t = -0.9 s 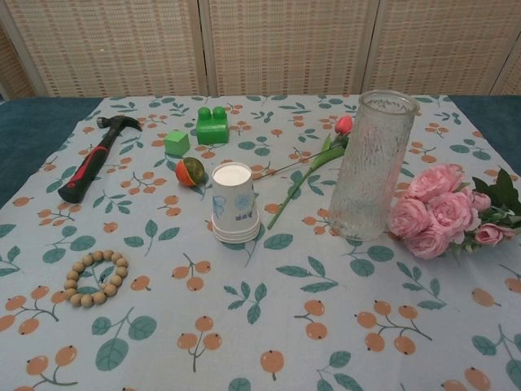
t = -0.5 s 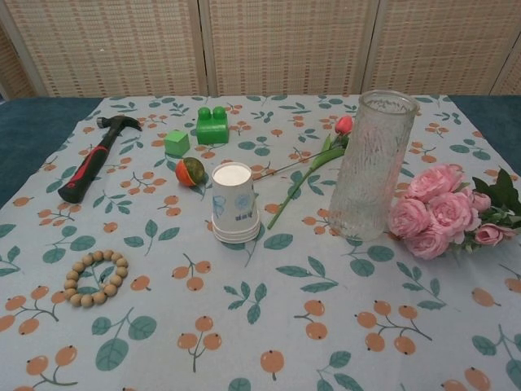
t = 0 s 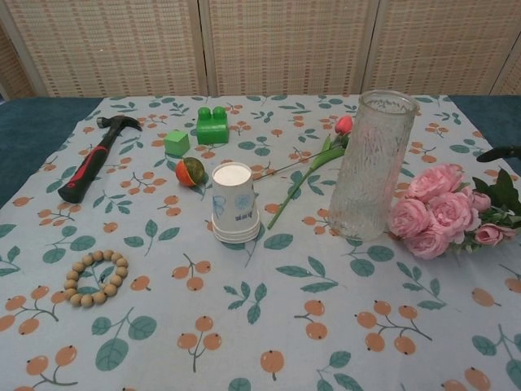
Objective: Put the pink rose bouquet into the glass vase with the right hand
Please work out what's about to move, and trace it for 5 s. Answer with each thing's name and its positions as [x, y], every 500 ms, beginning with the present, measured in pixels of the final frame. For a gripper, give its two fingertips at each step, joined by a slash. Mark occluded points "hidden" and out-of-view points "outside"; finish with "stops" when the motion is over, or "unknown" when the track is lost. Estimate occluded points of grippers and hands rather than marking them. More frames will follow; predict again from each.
pink rose bouquet: [457, 213] [456, 216] [456, 202] [476, 68] [444, 2] [392, 3] [385, 3] [395, 3] [417, 4] [427, 34] [415, 47]
right gripper: [478, 159]/[519, 220] [418, 174]/[457, 244] [427, 164]/[444, 213] outside outside outside outside outside outside outside [415, 20]/[431, 37]

